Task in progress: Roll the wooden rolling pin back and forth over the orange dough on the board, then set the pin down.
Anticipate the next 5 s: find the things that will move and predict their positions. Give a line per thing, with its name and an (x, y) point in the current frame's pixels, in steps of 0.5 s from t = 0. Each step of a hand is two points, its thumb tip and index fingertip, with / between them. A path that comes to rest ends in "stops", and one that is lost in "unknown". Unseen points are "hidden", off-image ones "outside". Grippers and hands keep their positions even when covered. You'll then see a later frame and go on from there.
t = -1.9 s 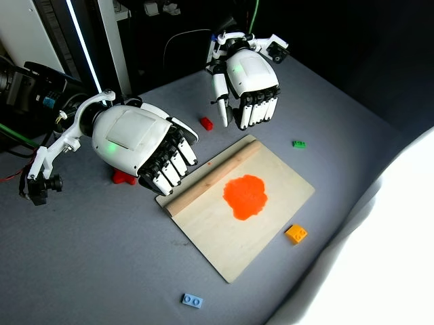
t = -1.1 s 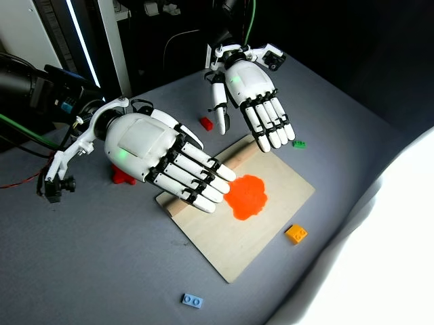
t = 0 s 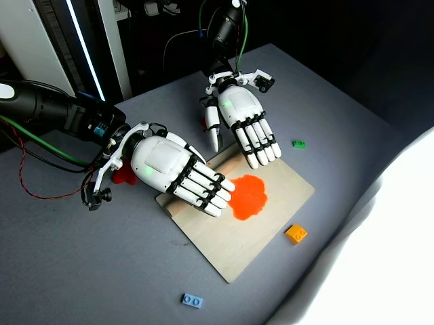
wooden rolling pin: (214, 177) (214, 177) (214, 177) (215, 178) (218, 181) (220, 184) (224, 188) (227, 189) (231, 190) (233, 195) (236, 199)
left robot hand: (205, 165)/(235, 188) (208, 165)/(236, 188) (209, 167)/(236, 191) (211, 169)/(238, 194) (215, 173)/(242, 198) (216, 177)/(244, 203) (219, 181)/(247, 207) (220, 186)/(248, 213) (222, 189)/(250, 216) (225, 192)/(252, 220) (227, 198)/(255, 226)
right robot hand: (217, 152)/(255, 168) (212, 157)/(250, 173) (212, 160)/(251, 177) (215, 162)/(254, 179) (221, 164)/(260, 180) (224, 168)/(262, 184) (222, 173)/(260, 192) (224, 175)/(264, 194) (232, 179)/(273, 197) (235, 182)/(277, 200) (238, 186)/(281, 204)

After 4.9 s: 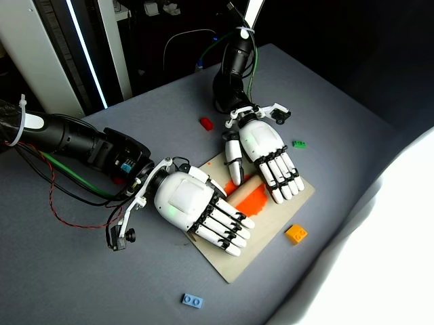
wooden rolling pin: (235, 198) (239, 202) (243, 206) (247, 210) (252, 215) (256, 219) (257, 220) stops
left robot hand: (227, 197)/(254, 225) (231, 200)/(259, 230) (235, 204)/(262, 235) (239, 207)/(267, 239) (243, 210)/(271, 243) (246, 211)/(272, 244) stops
right robot hand: (238, 185)/(280, 203) (240, 188)/(283, 207) (243, 192)/(286, 211) (245, 196)/(289, 215) (245, 198)/(290, 219) (248, 201)/(293, 221) (253, 201)/(298, 221) (258, 202)/(303, 221) (264, 201)/(308, 220) stops

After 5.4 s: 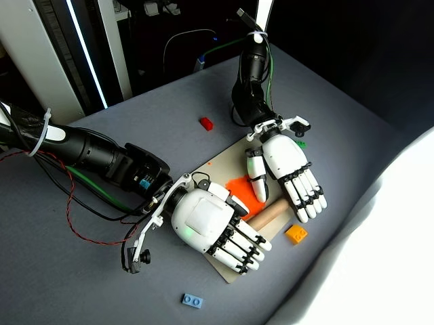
wooden rolling pin: (259, 221) (258, 221) (254, 218) (253, 217) (253, 215) (254, 212) (254, 208) (254, 203) (253, 197) (249, 192) (244, 187)
left robot hand: (249, 213)/(271, 248) (245, 208)/(269, 242) (240, 208)/(262, 241) (237, 209)/(259, 242) (236, 207)/(258, 240) (235, 205)/(258, 237) (237, 201)/(260, 232) (237, 195)/(261, 225) (235, 189)/(258, 219) (233, 184)/(256, 213) (229, 181)/(252, 209)
right robot hand: (262, 202)/(305, 222) (262, 202)/(304, 223) (261, 201)/(303, 222) (257, 197)/(298, 218) (253, 192)/(294, 213) (250, 188)/(292, 207) (247, 184)/(289, 202) (245, 181)/(286, 199) (242, 177)/(283, 197) (237, 172)/(277, 192) (234, 166)/(273, 186)

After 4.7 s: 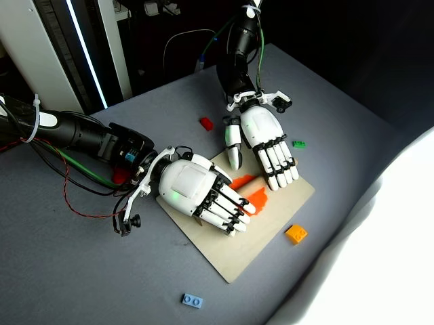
wooden rolling pin: (247, 190) (243, 184) (237, 180) (230, 178) (227, 178) (225, 178) stops
left robot hand: (232, 183)/(255, 211) (228, 180)/(250, 208) (224, 178)/(246, 206) (222, 177)/(244, 204) (221, 176)/(243, 204) (222, 177)/(244, 205) (225, 178)/(248, 206) (229, 178)/(253, 207) (234, 184)/(262, 215) (229, 187)/(257, 220) (212, 175)/(222, 205)
right robot hand: (235, 170)/(275, 190) (233, 164)/(272, 183) (230, 159)/(267, 178) (225, 156)/(262, 176) (222, 153)/(259, 173) (219, 152)/(255, 172) (219, 152)/(255, 172) (222, 152)/(259, 173) (229, 153)/(269, 177) (234, 149)/(277, 178) (231, 133)/(275, 168)

